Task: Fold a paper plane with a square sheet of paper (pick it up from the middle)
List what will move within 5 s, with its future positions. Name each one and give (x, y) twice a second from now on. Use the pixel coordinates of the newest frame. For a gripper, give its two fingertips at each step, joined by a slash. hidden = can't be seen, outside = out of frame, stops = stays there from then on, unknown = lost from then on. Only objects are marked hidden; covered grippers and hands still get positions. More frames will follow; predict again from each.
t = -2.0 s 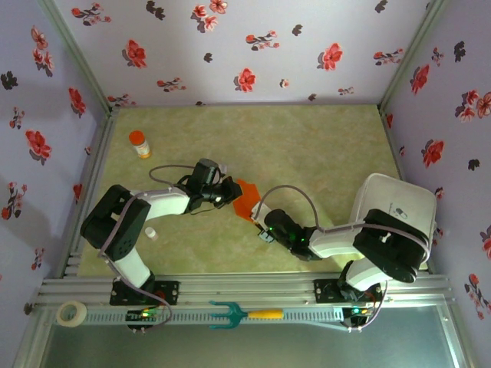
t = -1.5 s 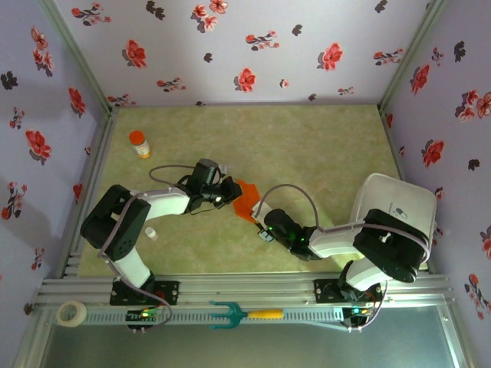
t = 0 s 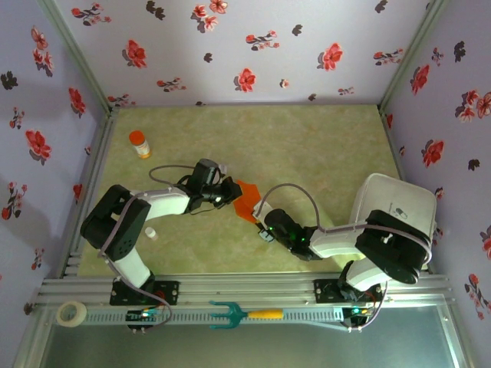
robot's left gripper: (243, 194)/(243, 193) (242, 194)/(244, 193) (234, 194)/(241, 188) (232, 194)/(239, 188) (234, 192)/(238, 189) (241, 199)/(241, 199) (243, 204)/(244, 204) (241, 206)/(242, 205) (240, 207)/(241, 207) stops

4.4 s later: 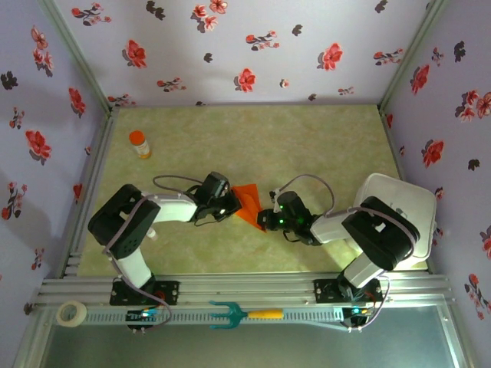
robot's left gripper: (240, 207)/(240, 207) (238, 208)/(238, 207) (237, 206)/(237, 205) (246, 201)/(246, 201) (249, 202)/(249, 202) (236, 197)/(244, 192) (234, 199)/(243, 192) (239, 199)/(240, 198) (242, 205)/(243, 205) stops

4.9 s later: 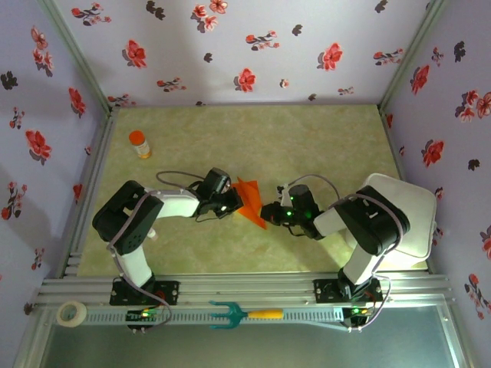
robot's left gripper: (242, 205)/(242, 205) (247, 196)/(248, 196) (251, 196)/(252, 196) stops

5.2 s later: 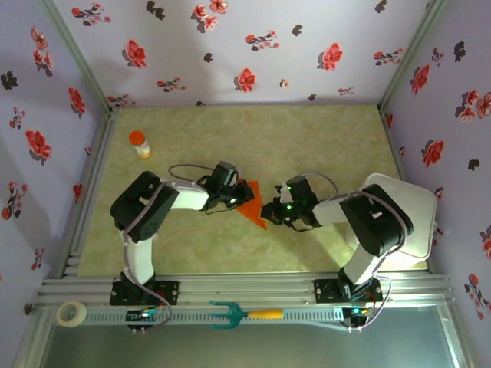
robot's right gripper: (259, 216)/(260, 217) (260, 218)/(261, 218) (261, 220)/(262, 220) (265, 224)/(265, 224) (264, 226)/(266, 226) (265, 226)/(267, 227) (266, 228)/(268, 228) (267, 229)/(268, 229) (267, 229)/(269, 229) (268, 230)/(269, 230) (271, 226)/(272, 226)

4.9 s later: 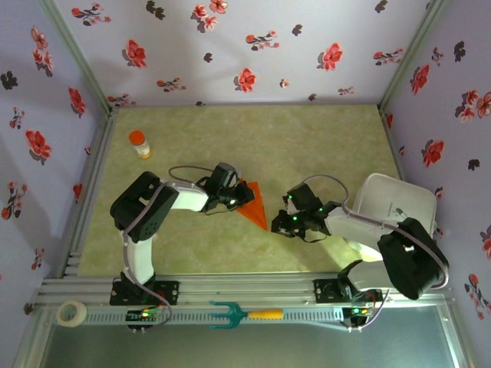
robot's right gripper: (272, 230)/(274, 231) (258, 214)/(258, 214) (254, 211)/(255, 211) (255, 212)/(255, 213) (258, 218)/(259, 218) (255, 215)/(256, 215) (255, 220)/(256, 220) (262, 228)/(263, 228) (269, 236)/(270, 236) (262, 216)/(262, 216) (257, 210)/(257, 210)

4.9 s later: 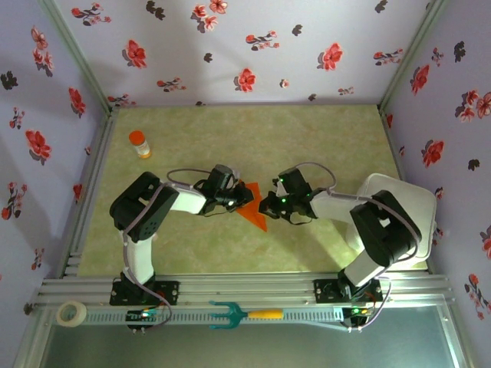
robot's left gripper: (253, 199)/(254, 198) (253, 199)/(254, 198) (249, 199)/(249, 199) (253, 204)/(254, 204) (245, 198)/(246, 198) (253, 199)/(253, 198) (250, 196)/(250, 196) (240, 184)/(240, 184) (228, 177)/(228, 177) (250, 188)/(250, 188) (253, 200)/(253, 200)

